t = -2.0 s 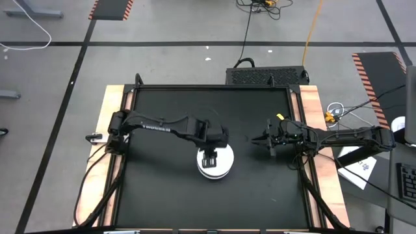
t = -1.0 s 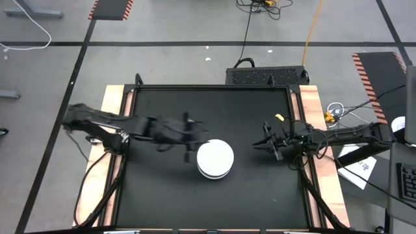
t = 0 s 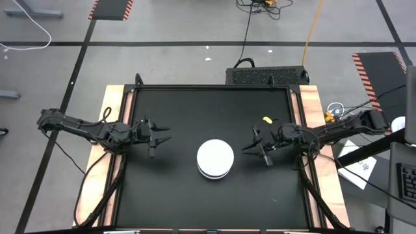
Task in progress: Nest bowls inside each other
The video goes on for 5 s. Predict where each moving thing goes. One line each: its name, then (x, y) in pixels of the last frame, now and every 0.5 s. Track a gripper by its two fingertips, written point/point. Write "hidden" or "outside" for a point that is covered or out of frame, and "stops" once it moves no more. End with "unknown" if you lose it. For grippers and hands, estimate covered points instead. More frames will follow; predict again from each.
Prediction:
left gripper: (172, 137)/(171, 129) (172, 139)/(171, 130) (172, 140)/(171, 131) (171, 141)/(171, 132) (169, 142)/(168, 133) (163, 145)/(163, 136) (157, 148)/(159, 139) (159, 152)/(162, 144) (160, 153)/(162, 144) (161, 147)/(163, 138) (164, 142)/(164, 135)
right gripper: (241, 150)/(242, 153) (229, 156)/(231, 160) (229, 157)/(230, 161) (229, 156)/(230, 160) (235, 153)/(236, 157) (243, 149)/(244, 153) (251, 144)/(251, 148) (255, 140)/(255, 144) (256, 133)/(255, 136) (255, 127)/(254, 131) (255, 122)/(254, 126)

